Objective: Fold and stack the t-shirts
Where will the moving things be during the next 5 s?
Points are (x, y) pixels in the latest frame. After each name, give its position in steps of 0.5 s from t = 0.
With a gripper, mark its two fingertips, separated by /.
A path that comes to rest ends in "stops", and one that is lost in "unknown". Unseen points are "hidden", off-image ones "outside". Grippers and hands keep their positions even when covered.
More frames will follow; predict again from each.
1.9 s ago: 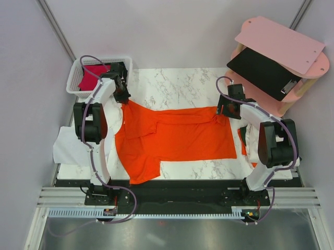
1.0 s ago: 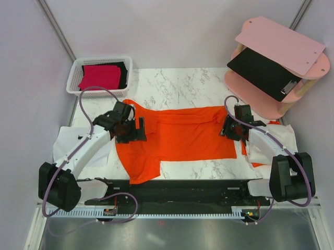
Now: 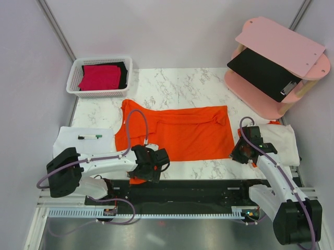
orange t-shirt: (170, 137) (170, 137) (170, 137) (170, 137) (170, 137) (170, 136) (172, 131) (172, 128) (171, 127) (173, 124) (174, 123)
robot's left gripper: (135, 177)/(153, 181) (133, 178)/(150, 182) (140, 180)/(140, 180) (140, 180)/(140, 180) (140, 179)/(140, 179) (140, 178)/(140, 178) (141, 156)/(141, 156) (133, 139)/(133, 139) (135, 131)/(135, 131) (135, 119)/(135, 119) (127, 109)/(143, 110)
robot's right gripper: (229, 156)/(232, 158) (232, 156)/(235, 159) (233, 155)/(236, 158) (231, 157)/(235, 161) (229, 156)/(233, 160) (229, 153)/(229, 153) (230, 139)/(230, 139) (226, 132)/(226, 132) (225, 123)/(225, 123) (217, 117)/(228, 122) (218, 118)/(232, 124)

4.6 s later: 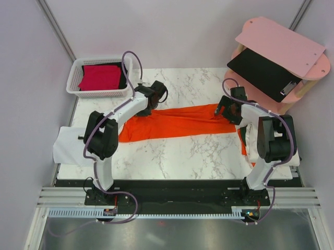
orange t-shirt: (174, 123) (174, 123) (174, 123) (174, 123) (175, 124) (184, 126) (183, 124) (183, 124) (182, 124) (177, 127) (170, 135)
robot's left gripper: (136, 115)/(136, 115) (126, 109)/(142, 110) (138, 126)/(138, 126) (142, 129)/(142, 129) (140, 129)/(140, 129) (147, 111)/(147, 111) (152, 102)/(152, 102) (155, 134)/(155, 134) (155, 137)/(155, 137) (144, 129)/(144, 129) (141, 131)/(141, 131)
robot's right gripper: (216, 115)/(230, 122) (219, 117)/(234, 123) (222, 111)/(222, 111) (211, 107)/(211, 107) (215, 116)/(215, 116) (213, 135)/(213, 135) (201, 143)/(201, 143) (203, 128)/(203, 128) (210, 132)/(210, 132) (187, 150)/(187, 150) (178, 132)/(178, 132)

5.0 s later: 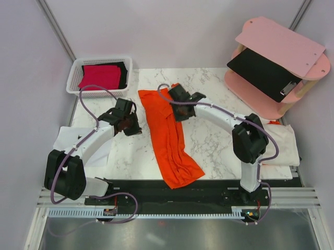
orange t-shirt: (170, 135) (170, 135) (172, 133) (181, 124) stops
robot's left gripper: (141, 132)/(141, 132) (141, 138)/(141, 138) (144, 139)/(144, 139) (150, 141)/(150, 141) (157, 151)/(167, 149) (155, 162)/(164, 160) (160, 163)/(160, 163) (160, 161)/(160, 161) (164, 157)/(164, 157) stops
robot's right gripper: (178, 121)/(178, 121) (169, 103)/(169, 103) (177, 97)/(177, 97) (191, 87)/(191, 87) (197, 87)/(205, 87) (206, 137)/(209, 138) (181, 141)/(181, 141) (171, 145)/(171, 145) (179, 143)/(179, 143) (184, 141)/(184, 141) (177, 147)/(177, 147)

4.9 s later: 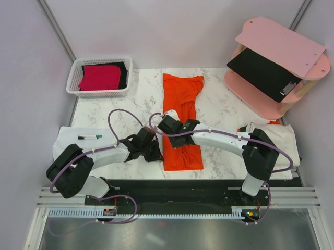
orange t-shirt: (181, 122) (181, 122) (181, 122) (181, 122) (181, 122) (181, 121) (181, 114) (181, 108) stops
robot's left gripper: (164, 159)/(164, 159) (162, 160)/(162, 160) (157, 161)/(166, 160) (158, 161)/(168, 159) (164, 164)/(172, 163) (169, 166)/(169, 166) (168, 147)/(168, 147) (165, 122)/(165, 122) (165, 112)/(167, 112) (150, 117)/(163, 114) (153, 137)/(163, 134)
robot's right gripper: (177, 143)/(177, 143) (182, 153)/(182, 153) (196, 143)/(199, 143) (206, 163)/(215, 165) (197, 164)/(204, 166) (198, 167)/(198, 167) (194, 143)/(194, 143) (198, 121)/(198, 121) (195, 110)/(195, 110) (195, 103)/(211, 104) (194, 133)/(206, 136)

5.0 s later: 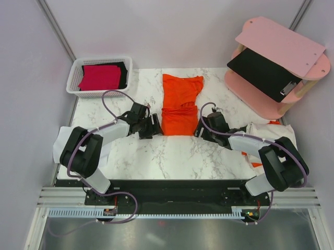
orange t-shirt: (181, 105) (181, 106) (181, 112) (181, 117) (181, 117) (180, 112) (183, 103) stops
robot's left gripper: (153, 137)/(163, 134) (163, 134)/(163, 134) (163, 145)/(163, 145) (162, 143)/(162, 143) (162, 114)/(162, 114) (166, 95)/(166, 95) (166, 94)/(166, 94) (152, 106)/(166, 102) (168, 124)/(182, 124) stops
robot's right gripper: (194, 133)/(206, 136) (192, 133)/(192, 133) (191, 142)/(191, 142) (193, 145)/(193, 145) (196, 120)/(196, 120) (195, 105)/(195, 105) (196, 93)/(196, 93) (193, 88)/(208, 89) (220, 113)/(235, 113) (234, 138)/(245, 134) (246, 139)/(246, 139)

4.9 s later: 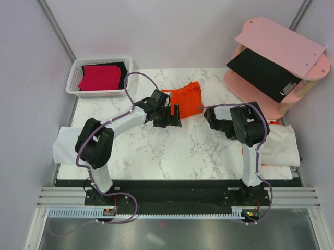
orange t-shirt: (183, 102) (183, 102) (183, 102) (183, 102) (183, 102) (182, 102) (171, 107) (187, 99) (206, 119) (218, 129) (221, 131)
stack of folded t-shirts (white, green, orange): (270, 144) (249, 141) (227, 136) (219, 133) (219, 133) (219, 133) (219, 133) (219, 133) (219, 134) (221, 136) (221, 136)
robot's left gripper: (166, 126)/(181, 126) (161, 124)/(176, 123) (147, 118)/(162, 115) (161, 117)/(172, 113) (171, 113)/(171, 112) (172, 113)/(172, 112) (149, 118)/(162, 112) (131, 126)/(146, 120) (130, 134)/(145, 128) (130, 134)/(146, 129) (149, 137)/(165, 136)
robot's right gripper: (246, 139)/(247, 138) (232, 139)/(232, 139) (185, 132)/(195, 129) (189, 105)/(205, 107) (198, 106)/(210, 111) (191, 99)/(197, 103) (181, 106)/(181, 106) (188, 92)/(188, 92) (218, 118)/(218, 118) (232, 131)/(233, 131) (237, 119)/(254, 126)

